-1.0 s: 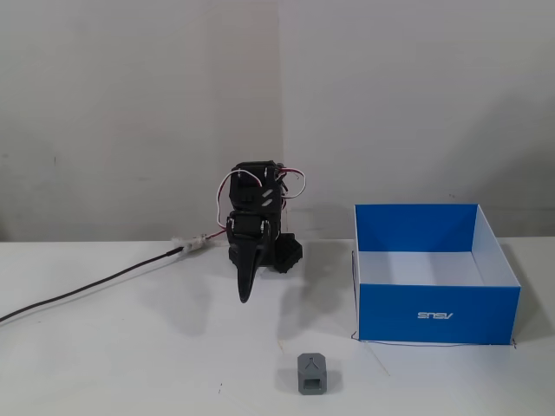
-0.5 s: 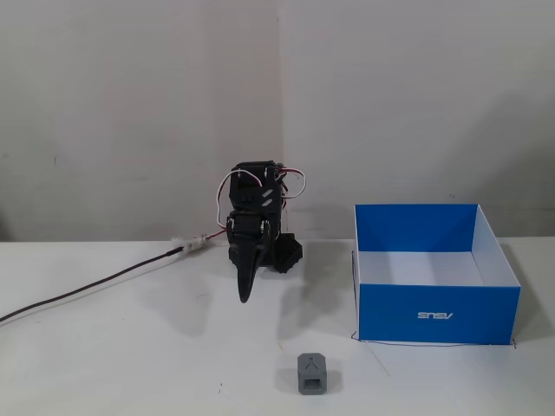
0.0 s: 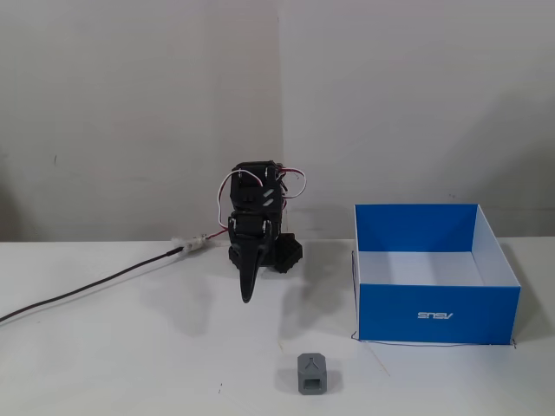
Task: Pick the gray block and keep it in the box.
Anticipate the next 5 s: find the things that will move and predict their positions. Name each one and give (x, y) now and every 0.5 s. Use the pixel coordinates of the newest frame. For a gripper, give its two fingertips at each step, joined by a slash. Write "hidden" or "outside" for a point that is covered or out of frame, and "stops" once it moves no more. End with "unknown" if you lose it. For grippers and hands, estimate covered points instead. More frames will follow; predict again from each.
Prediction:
gray block: (312, 374) (312, 374) (312, 374) (312, 374) (312, 374) (312, 374) (311, 353) (347, 256) (401, 231) (396, 270) (396, 270)
gripper: (249, 299)/(248, 299) (262, 282)/(262, 282) (285, 262)/(285, 261) (316, 317)/(318, 319) (307, 355)/(306, 367) (310, 367)/(310, 381) (305, 368)/(304, 377) (347, 246)/(350, 243) (403, 207)/(416, 200) (363, 224)/(363, 224) (275, 245)/(275, 244)

